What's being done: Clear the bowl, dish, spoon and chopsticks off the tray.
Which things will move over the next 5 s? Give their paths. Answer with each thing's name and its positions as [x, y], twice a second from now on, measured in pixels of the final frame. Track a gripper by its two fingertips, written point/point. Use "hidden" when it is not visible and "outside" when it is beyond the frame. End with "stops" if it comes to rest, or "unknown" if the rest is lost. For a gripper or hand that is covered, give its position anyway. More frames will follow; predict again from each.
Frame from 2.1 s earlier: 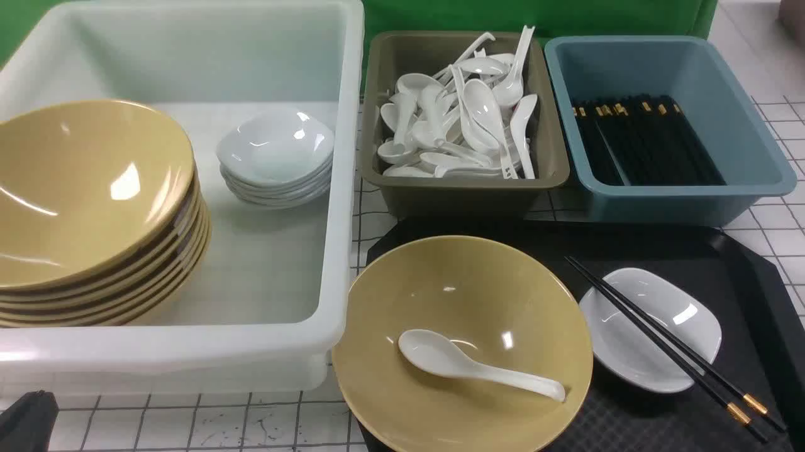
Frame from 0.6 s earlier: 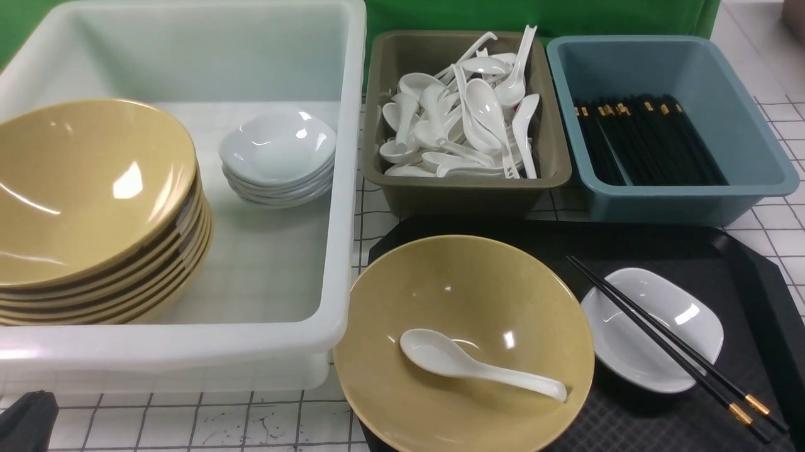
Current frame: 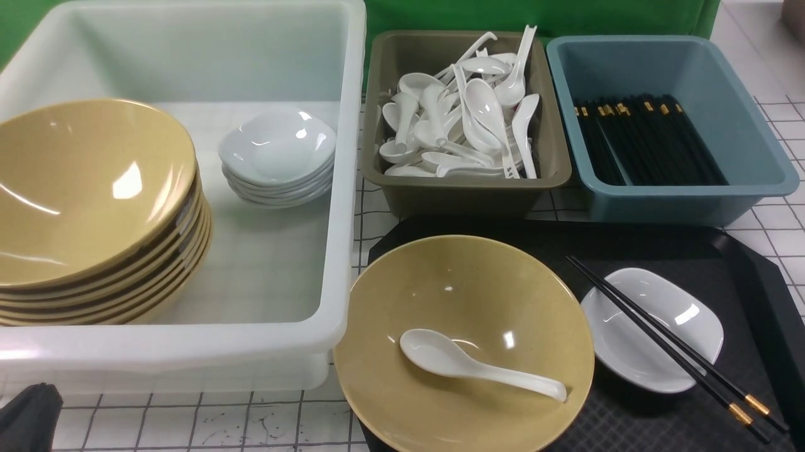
black chopsticks: [674, 348] [674, 348] [674, 348] [674, 348] [676, 349] [680, 350] [685, 313] [694, 121] [658, 69] [654, 143] [654, 143]
robot's left gripper: [46, 402]/[46, 402] [47, 357]/[47, 357] [33, 324]/[33, 324] [115, 270]/[115, 270] [336, 255]/[336, 255] [466, 327]/[466, 328] [452, 302]/[452, 302] [462, 92]/[462, 92] [515, 34]/[515, 34] [394, 51]/[394, 51] [243, 268]/[243, 268]
robot's right gripper: outside outside outside outside [706, 331]/[735, 311] [650, 353]/[686, 325] [673, 364]/[684, 356] [676, 137]/[691, 131] [642, 71]/[656, 71] [618, 110]/[662, 96] [502, 266]/[525, 223]

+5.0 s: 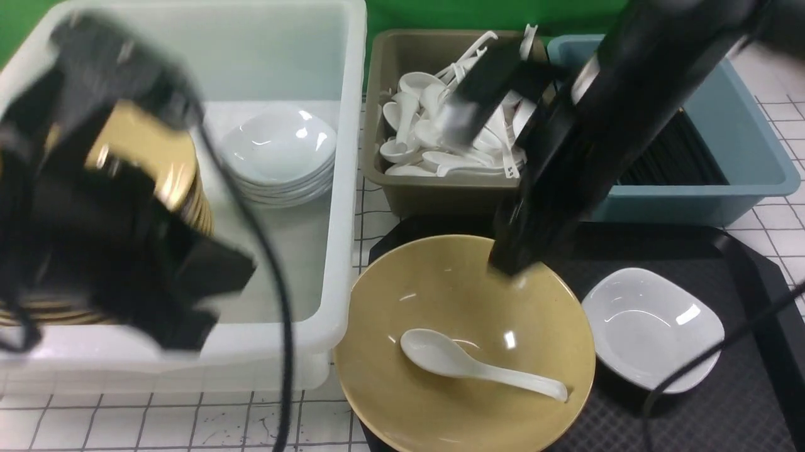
white soup spoon: [478, 364] [478, 364] [471, 302] [493, 123] [500, 94] [497, 131] stops
large tan bowl: [464, 345] [464, 345] [464, 345] [464, 345] [464, 345] [463, 347] [475, 347] [487, 326] [403, 213] [193, 135] [39, 148]
robot's left gripper: [243, 268]/[243, 268] [223, 346]/[223, 346] [251, 260]/[251, 260] [333, 125]/[333, 125] [367, 158]/[367, 158] [416, 197]/[440, 218] [424, 241]/[450, 270] [433, 261]/[437, 264] [365, 118]/[367, 118] [7, 99]/[9, 99] outside
robot's right gripper: [502, 266]/[525, 223] [487, 395]/[494, 344] [488, 369]/[490, 354] [506, 104]/[517, 94] [494, 95]/[540, 75] [610, 90]/[615, 86] [639, 77]/[642, 75] [635, 75]/[638, 72] [588, 72]/[591, 68] [532, 113]/[535, 107] [532, 112]/[535, 105]

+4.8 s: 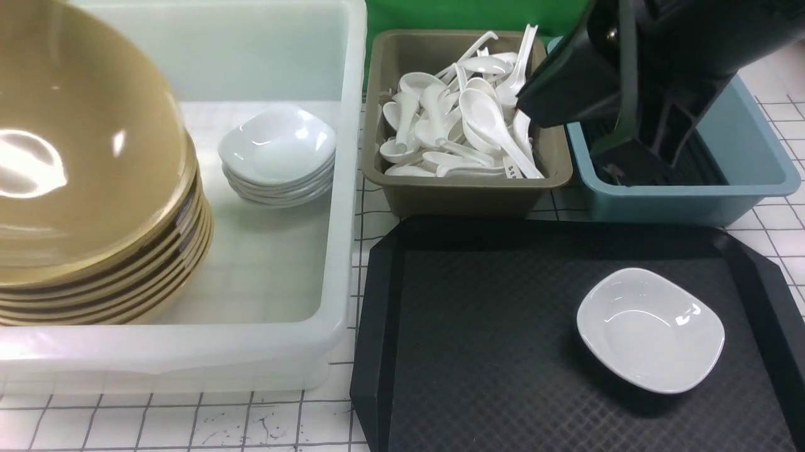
large tan bowl: [38, 129] [40, 176] [50, 180] stops
small white dish: [652, 330] [652, 330] [652, 330] [652, 330] [651, 331] [629, 326] [424, 128] [313, 67] [281, 119] [275, 142] [275, 142]
robot's left gripper: outside outside [20, 65]/[87, 49] [448, 217]/[497, 237] [581, 295]/[624, 321] [600, 296]/[603, 298] [401, 38]/[402, 38] [183, 20]/[184, 20] [242, 110]/[245, 110] [189, 52]/[228, 63] outside
robot's right gripper: [532, 113]/[535, 106] [532, 112]/[535, 105] [556, 113]/[559, 106] [753, 261]/[758, 257] outside outside [646, 178]/[650, 174] [456, 211]/[459, 205] [468, 201]/[472, 194] [517, 183]/[522, 175] [598, 172]/[605, 163]

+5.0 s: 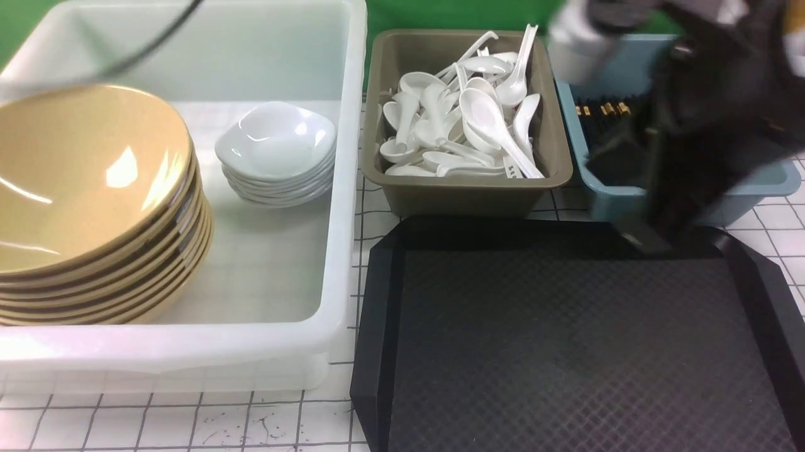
robot's left gripper: outside outside outside outside outside outside outside outside outside [18, 363]/[18, 363] [49, 407]/[49, 407]
robot's right gripper: [598, 172]/[605, 163] [683, 233]/[690, 223] [744, 207]/[752, 196] [744, 207]/[752, 196] [803, 234]/outside outside outside stops

